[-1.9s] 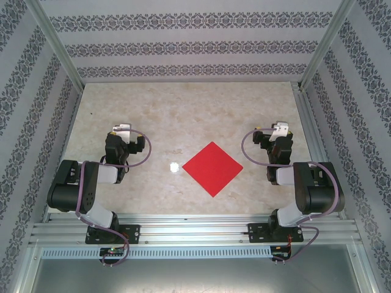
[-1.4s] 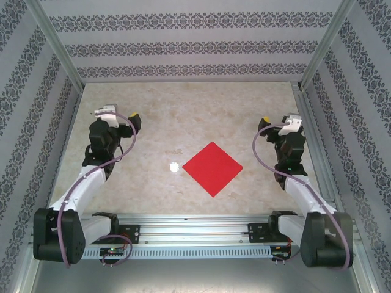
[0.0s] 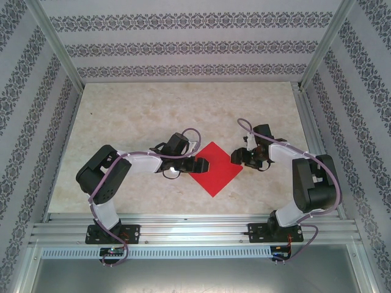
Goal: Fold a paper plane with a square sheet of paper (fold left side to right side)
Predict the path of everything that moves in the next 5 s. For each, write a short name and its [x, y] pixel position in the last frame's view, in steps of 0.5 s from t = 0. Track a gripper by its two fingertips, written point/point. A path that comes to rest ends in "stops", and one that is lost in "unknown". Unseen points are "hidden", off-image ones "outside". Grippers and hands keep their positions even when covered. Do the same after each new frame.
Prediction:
red square paper sheet: [213, 168] [212, 168] [212, 167] [215, 153] [213, 134] [200, 136] [197, 147] [194, 158] [192, 165] stops
robot's left gripper: [197, 169]/[208, 169] [197, 169]/[208, 169] [197, 169]/[208, 169] [170, 138]/[184, 139] [168, 125]/[179, 142] [179, 125]/[183, 142] [183, 137]/[183, 137] [182, 146]/[182, 146] [178, 156]/[178, 156] stops
robot's right gripper: [232, 161]/[242, 164] [226, 165]/[236, 168] [227, 161]/[232, 163] [231, 145]/[231, 145] [222, 132]/[222, 132] [223, 134]/[223, 133] [225, 129]/[225, 129] [235, 127]/[247, 125] [198, 159]/[210, 160] [169, 171]/[182, 170] [173, 167]/[179, 167]

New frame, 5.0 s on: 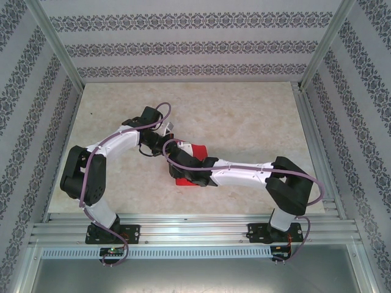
robot's left gripper: [178, 153]/[178, 153] [176, 151]/[179, 150] [152, 137]/[160, 132] [168, 161]/[175, 157] [173, 166]/[183, 162] [178, 165]/[188, 161] [182, 165]/[189, 162] [183, 165]/[190, 163] [184, 165]/[191, 162] [188, 165]/[195, 163] [187, 165]/[193, 163]
robot's right gripper: [173, 167]/[179, 167] [176, 168]/[176, 167] [178, 166]/[178, 166] [185, 167]/[185, 167] [189, 168]/[189, 168] [192, 168]/[192, 168] [194, 169]/[195, 170] [203, 163]/[209, 165] [211, 162]/[217, 164] stops

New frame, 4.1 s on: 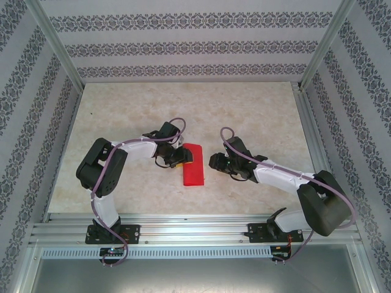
robot's left gripper: [184, 165]/[191, 162] [188, 165]/[194, 163] [187, 165]/[193, 163] [187, 165]/[194, 163] [187, 165]/[192, 163] [187, 165]/[192, 163] [185, 166]/[191, 164] [184, 166]/[191, 164] [182, 167]/[191, 163] [176, 164]/[187, 160] [179, 172]/[187, 169]
robot's right gripper: [211, 163]/[217, 165] [210, 164]/[216, 166] [209, 165]/[215, 167] [206, 167]/[213, 169] [204, 167]/[211, 169] [203, 168]/[210, 170] [203, 168]/[209, 170] [195, 168]/[199, 169] [193, 170]/[196, 171] stops

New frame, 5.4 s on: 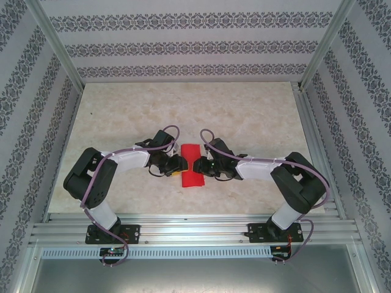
robot's right gripper: [193, 169]/[197, 170] [211, 161]/[216, 163] [211, 163]/[217, 165] [211, 163]/[217, 165] [211, 163]/[216, 165] [211, 165]/[216, 166] [207, 167]/[212, 169] [199, 173]/[201, 173] stops

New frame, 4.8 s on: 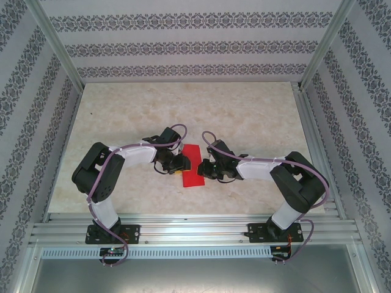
robot's left gripper: [182, 172]/[189, 170] [182, 172]/[189, 170] [181, 162]/[189, 161] [190, 161]/[194, 159] [187, 166]/[190, 165] [186, 168]/[189, 167] [186, 168]/[190, 167] [186, 168]/[190, 167] [183, 162]/[188, 161] [183, 156]/[188, 155] [180, 138]/[185, 136]
robot's right gripper: [198, 173]/[200, 174] [198, 174]/[200, 175] [198, 175]/[200, 175] [198, 174]/[199, 175] [198, 174]/[200, 175] [198, 174]/[200, 175] [190, 174]/[191, 174] [194, 179]/[195, 180] stops

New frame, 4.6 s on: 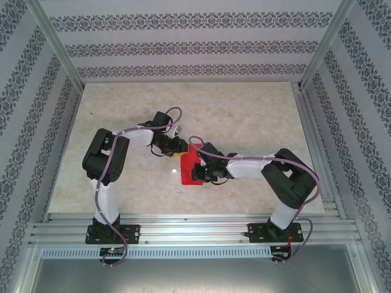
robot's left gripper: [182, 154]/[187, 152] [179, 139]/[183, 137] [181, 152]/[184, 151] [185, 154]/[187, 153] [183, 143]/[185, 142] [173, 134]/[176, 133] [185, 155]/[187, 154] [185, 158]/[187, 157] [185, 158]/[187, 157] [183, 160]/[187, 160] [184, 167]/[187, 167]
robot's right gripper: [193, 179]/[195, 179] [193, 179]/[195, 180] [193, 180]/[195, 180] [193, 180]/[195, 180] [193, 180]/[195, 180] [193, 180]/[195, 180] [193, 180]/[195, 180] [198, 170]/[201, 171] [190, 152]/[191, 153] stops

